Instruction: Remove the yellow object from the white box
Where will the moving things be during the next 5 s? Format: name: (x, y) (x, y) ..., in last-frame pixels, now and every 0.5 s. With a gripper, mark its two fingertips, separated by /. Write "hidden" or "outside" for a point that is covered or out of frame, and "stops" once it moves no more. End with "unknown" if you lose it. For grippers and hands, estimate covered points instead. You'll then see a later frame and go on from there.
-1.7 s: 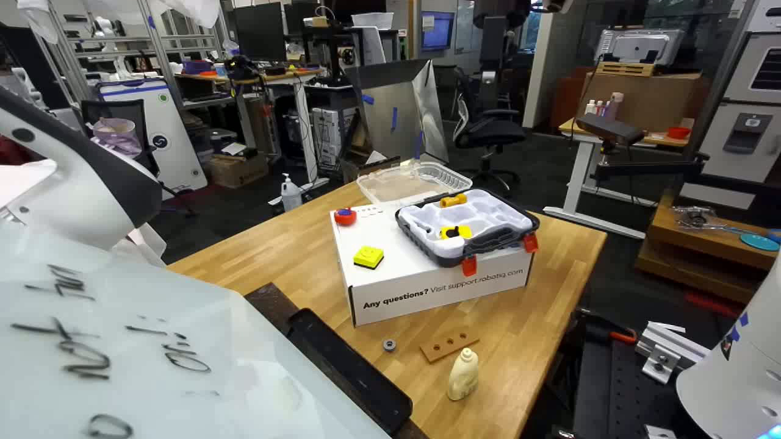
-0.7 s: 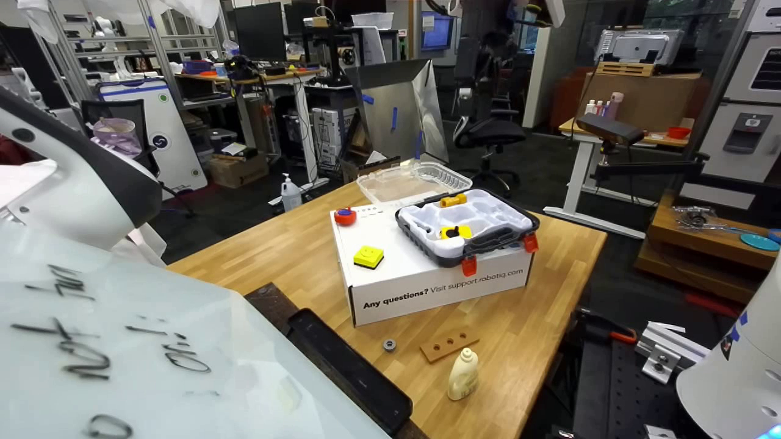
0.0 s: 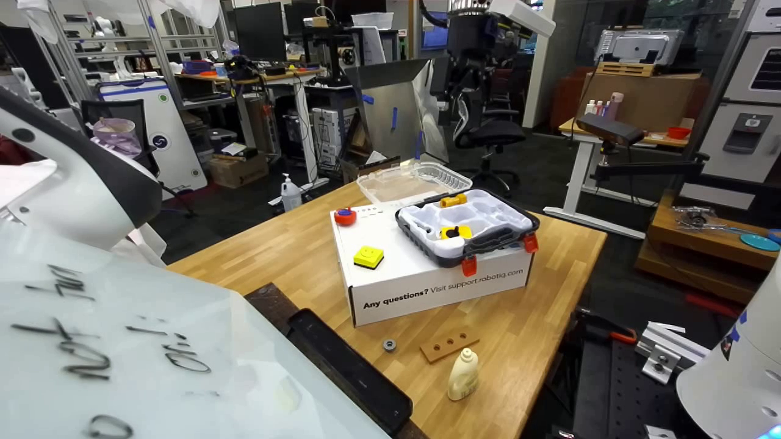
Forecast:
gripper: (473, 126)/(446, 126) (472, 130)/(444, 127) (472, 128)/(443, 126) (470, 128)/(440, 126) (470, 137)/(439, 133) (484, 151)/(454, 151) (483, 151)/(453, 151) (480, 148)/(449, 150) (485, 163)/(450, 170) (486, 167)/(450, 173) (484, 172)/(449, 180)

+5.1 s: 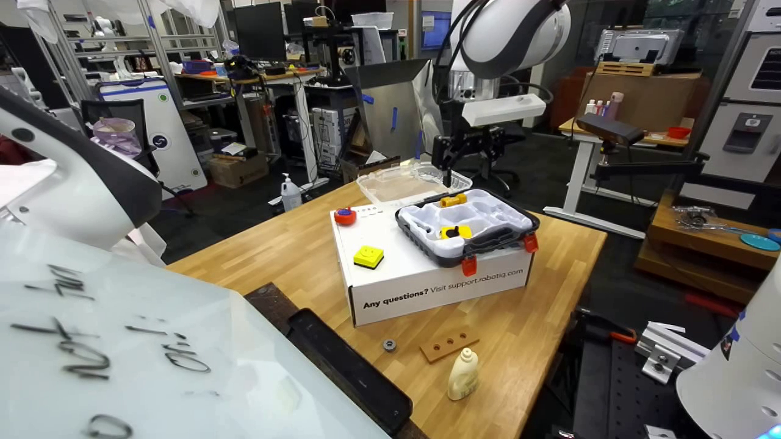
gripper: (484, 176)/(448, 185) (486, 191)/(451, 201) (488, 199)/(452, 208) (488, 200)/(451, 209) (484, 209)/(445, 214) (483, 215)/(444, 220) (483, 215)/(444, 220) (483, 221)/(445, 228) (478, 221)/(441, 226) (479, 224)/(442, 230) (476, 226)/(439, 233)

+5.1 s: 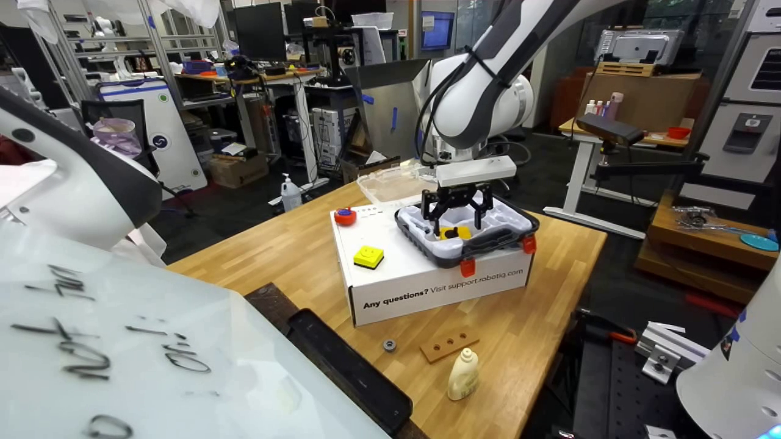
yellow toy tape measure: (455, 235) (455, 234) (455, 233) (453, 228) (447, 211) (435, 210) (422, 214) (408, 214) (394, 210) (379, 206) (375, 205)
gripper: (475, 226)/(439, 233) (472, 230)/(440, 236) (469, 232)/(441, 237) (466, 226)/(439, 230) (461, 209)/(433, 212) (451, 205)/(422, 208) (436, 206)/(406, 210) (420, 207)/(391, 213) (401, 203)/(373, 209) (390, 200)/(362, 206) (388, 199)/(360, 205)

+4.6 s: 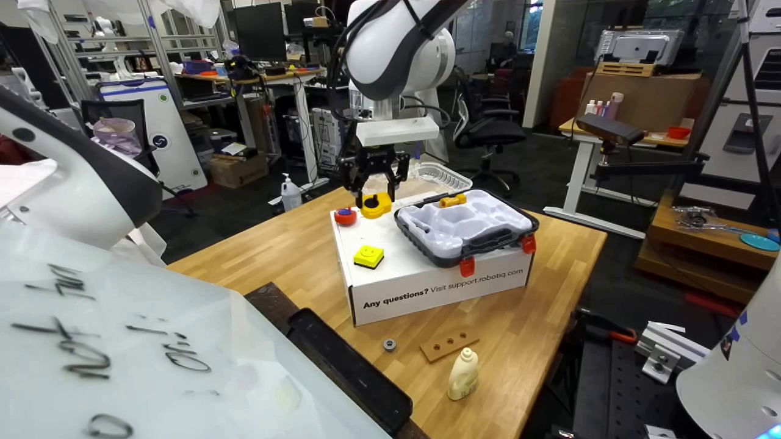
yellow toy tape measure: (376, 205) (375, 205) (371, 205) (359, 204) (358, 212) (358, 218) (362, 225) stops
gripper: (389, 200)/(361, 205) (388, 199)/(360, 205) (385, 199)/(357, 204) (375, 200)/(346, 202) (372, 209)/(344, 211) (373, 214)/(346, 217) (378, 222)/(351, 226) (379, 223)/(353, 227) (384, 219)/(348, 224) (390, 206)/(355, 212) (416, 182)/(385, 190)

